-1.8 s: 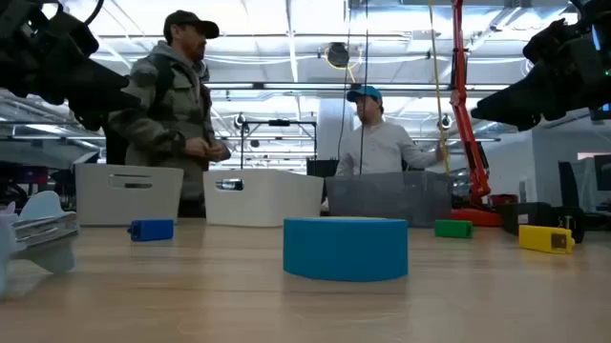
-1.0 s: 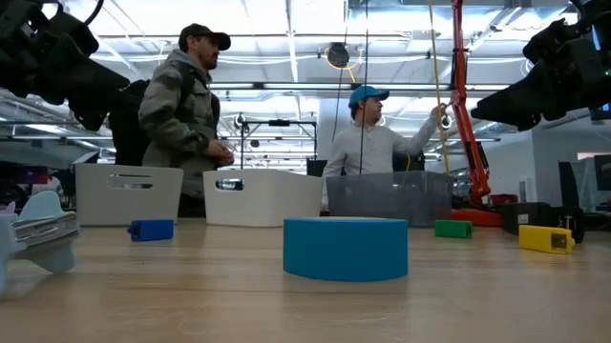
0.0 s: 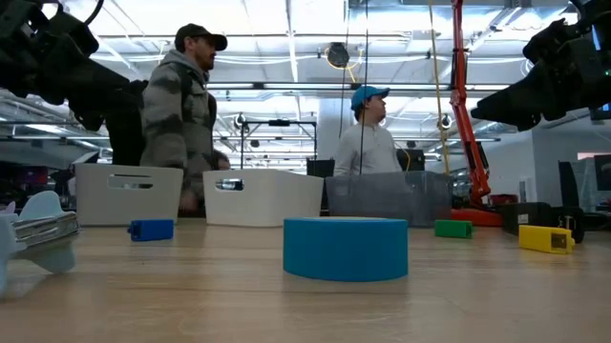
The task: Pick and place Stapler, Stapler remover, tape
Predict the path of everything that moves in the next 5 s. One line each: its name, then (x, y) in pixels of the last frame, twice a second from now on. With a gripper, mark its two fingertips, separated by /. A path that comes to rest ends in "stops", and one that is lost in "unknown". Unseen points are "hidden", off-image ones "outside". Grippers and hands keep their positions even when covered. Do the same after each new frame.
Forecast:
robot's right gripper: (477, 108)/(472, 116) (477, 108)/(472, 116) (477, 108)/(472, 116) (477, 107)/(472, 117) (475, 100)/(470, 111) (468, 64)/(464, 79) (461, 67)/(458, 79) (501, 79)/(494, 95) (577, 50)/(570, 81) outside outside

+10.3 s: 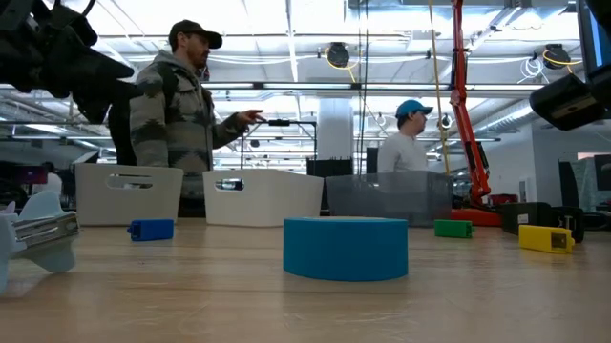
light green stapler: hidden hidden hidden (567, 88) (425, 68) (358, 72) (331, 77) (331, 82) stops
robot's left gripper: (143, 92)/(132, 75) (143, 92)/(132, 75) (143, 92)/(132, 75) (146, 78)/(135, 60) (148, 48)/(136, 26) (156, 50)/(147, 24) (200, 55)/(192, 26) (260, 33)/(252, 5) (269, 31)/(263, 2) (271, 41)/(268, 17) (272, 53)/(270, 12)
robot's right gripper: outside outside outside outside (447, 54)/(436, 68) (382, 62)/(380, 71) (362, 76)/(363, 82) (365, 82)/(366, 88) stops

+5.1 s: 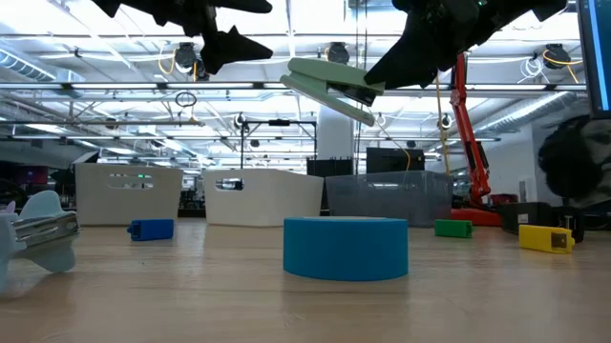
light green stapler: (331, 87) (337, 96) (337, 96) (340, 101) (340, 100) (337, 95) (338, 97) (342, 101) stops
robot's left gripper: (272, 53)/(269, 9) (276, 35)/outside (296, 59)/(296, 36) (319, 75)/(320, 56) (325, 92)/(326, 79) (322, 102)/(323, 92) (321, 117)/(320, 102) (332, 107)/(337, 94) (333, 107)/(343, 90) (335, 114)/(344, 100) (334, 114)/(344, 103)
robot's right gripper: (366, 82)/(366, 88) (371, 89)/(371, 95) (372, 90)/(371, 96) (375, 94)/(374, 100) (376, 94)/(375, 100) (371, 85)/(370, 92) (375, 90)/(373, 97) (378, 96)/(376, 102) stops

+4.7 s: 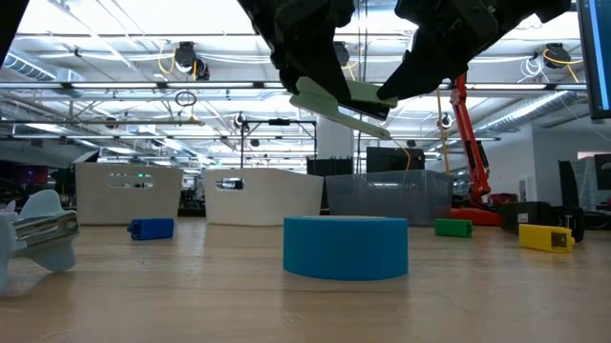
light green stapler: (344, 104) (344, 104) (344, 104) (344, 104) (344, 105) (341, 106) (292, 134) (246, 134) (189, 70) (167, 112) (146, 155)
robot's left gripper: (335, 115)/(344, 101) (334, 114)/(344, 103) (335, 115)/(344, 100) (336, 113)/(343, 100) (338, 109)/(341, 102) (338, 109)/(340, 102) (284, 139)/(286, 136) (236, 132)/(240, 133) (183, 69)/(190, 70) (151, 115)/(159, 115) (141, 160)/(151, 161)
robot's right gripper: (379, 97)/(377, 103) (379, 97)/(377, 102) (379, 97)/(377, 102) (379, 98)/(377, 103) (380, 97)/(378, 102) (381, 94)/(377, 103) (408, 88)/(402, 97) (448, 96)/(442, 107) (444, 92)/(438, 103) (440, 88)/(435, 99) (434, 81)/(430, 94)

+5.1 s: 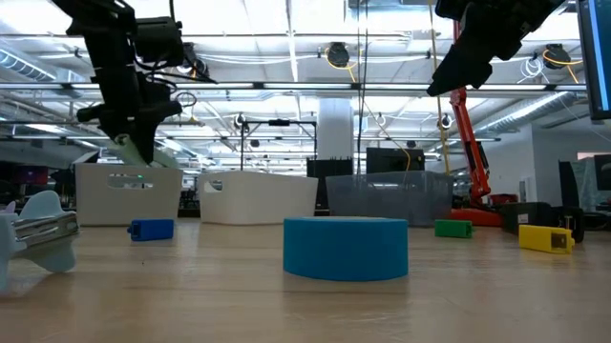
light green stapler: (141, 164) (136, 164) (132, 176) (130, 182) (129, 187) hidden hidden hidden hidden hidden hidden
robot's left gripper: (140, 161)/(151, 161) (134, 159)/(149, 158) (131, 177)/(147, 177) (109, 178)/(127, 179) (109, 179)/(127, 180) (107, 180)/(126, 181) (100, 179)/(134, 180) (144, 144)/(172, 139) (196, 103)/(213, 82) (202, 103)/(218, 74) (214, 119)/(228, 90)
robot's right gripper: (434, 81)/(430, 94) (434, 81)/(430, 94) (434, 81)/(429, 94) (434, 81)/(430, 94) (434, 81)/(430, 94) (434, 81)/(430, 94) (434, 81)/(430, 94) (435, 82)/(431, 95) (443, 90)/(438, 102) (447, 94)/(440, 104) (460, 107)/(452, 115)

